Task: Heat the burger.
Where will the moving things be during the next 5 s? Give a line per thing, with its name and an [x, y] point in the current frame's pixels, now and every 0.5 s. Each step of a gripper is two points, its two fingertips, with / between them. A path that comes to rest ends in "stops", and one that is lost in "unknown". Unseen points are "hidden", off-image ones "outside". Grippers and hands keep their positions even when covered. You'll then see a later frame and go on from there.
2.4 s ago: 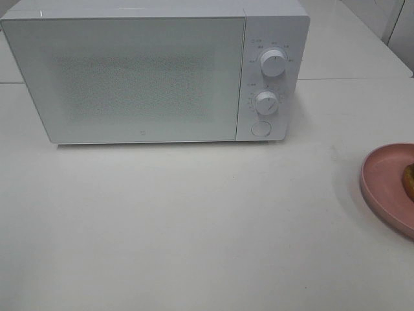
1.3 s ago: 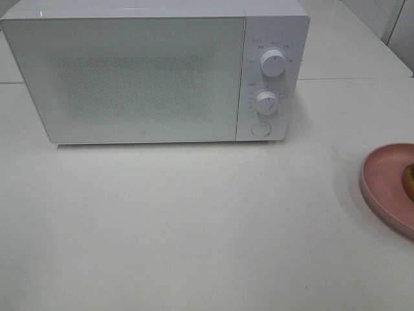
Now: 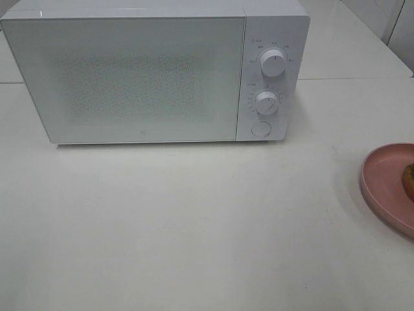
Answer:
black robot gripper: outside outside outside [400, 128]/[411, 128] [383, 134]/[394, 134] [324, 126]/[332, 124] [283, 140]/[289, 138] [284, 144]/[290, 140] [295, 143]/[299, 138] [309, 150]/[311, 146] [306, 171]/[308, 167]

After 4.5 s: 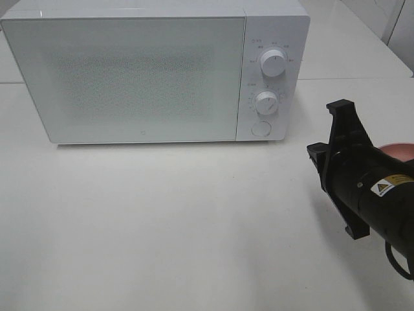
white microwave door: [132, 80] [132, 80] [132, 80] [132, 80] [132, 80] [132, 80] [132, 80] [132, 80] [132, 80] [132, 80] [129, 92]
black robot gripper: [309, 150]/[311, 146] [306, 171]/[308, 167] [289, 153]/[291, 149] [272, 139]/[274, 134] [267, 138]/[269, 133] [264, 134]/[266, 130] [263, 133]/[265, 129] [261, 131]/[263, 128] stops

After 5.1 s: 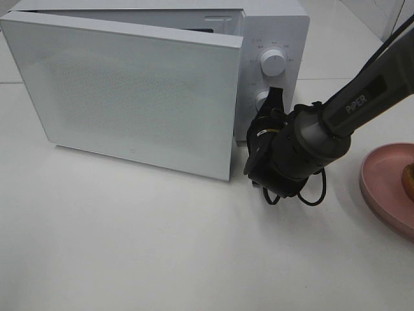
white microwave door: [129, 95] [94, 133] [56, 155] [54, 157] stops
black robot gripper: [259, 129]/[261, 126] [259, 129]/[261, 126] [260, 130]/[262, 127] [268, 139]/[270, 134] [269, 152]/[272, 147] [262, 176]/[266, 173] [258, 202]/[267, 201] [269, 221]/[281, 220] [302, 216]/[325, 207] [332, 209]/[373, 194] [340, 205]/[386, 190]

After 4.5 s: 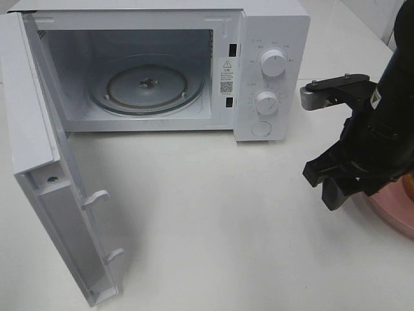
black robot gripper: [332, 209]/[373, 194] [340, 205]/[386, 190] [347, 201]/[399, 186] [354, 193]/[406, 181] [349, 203]/[399, 192] [344, 209]/[391, 199] [353, 208]/[384, 200] [363, 204]/[377, 198] [365, 204]/[375, 197] [369, 209]/[379, 201] [373, 213]/[382, 204]

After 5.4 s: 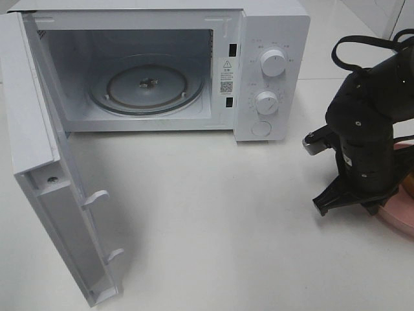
pink plate: [404, 190] [410, 193] hidden hidden [405, 195] [394, 198] [378, 201] [360, 201] [341, 201] [310, 203] [267, 205]
burger: [411, 179] hidden hidden hidden hidden [404, 164] [388, 169] [365, 168] [339, 167] [300, 167] [251, 167]
black robot gripper: [373, 214]/[382, 205] [395, 224]/[403, 215] [403, 234]/[410, 225] [403, 241]/[409, 231] [396, 240]/[402, 227] [393, 237]/[398, 221] [387, 240]/[393, 222] [373, 240]/[378, 221] [355, 241]/[359, 222] [328, 246]/[331, 229] [294, 257]/[298, 240]

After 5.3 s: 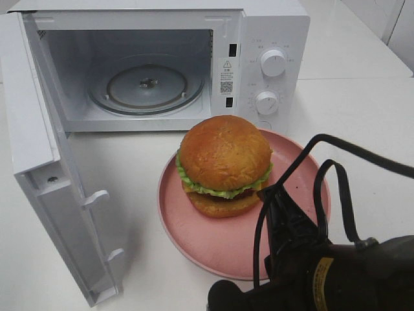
pink plate: [244, 203] [224, 193] [212, 181] [215, 176] [207, 174] [178, 158] [157, 144] [150, 122] [146, 108] [142, 97] [140, 91]
burger: [224, 166] [205, 159] [192, 149] [197, 145] [188, 144] [160, 129] [142, 117] [139, 96] [136, 82] [133, 70] [131, 64]
black robot gripper: [275, 262]/[280, 246] [260, 248]/[266, 233] [250, 237]/[258, 222] [261, 218]/[267, 205] [253, 209]/[260, 196] [218, 189]/[224, 177] [189, 171]/[195, 159] [175, 144]/[180, 134] [166, 131]/[170, 121] [157, 121]/[161, 111] [152, 115]/[155, 106]

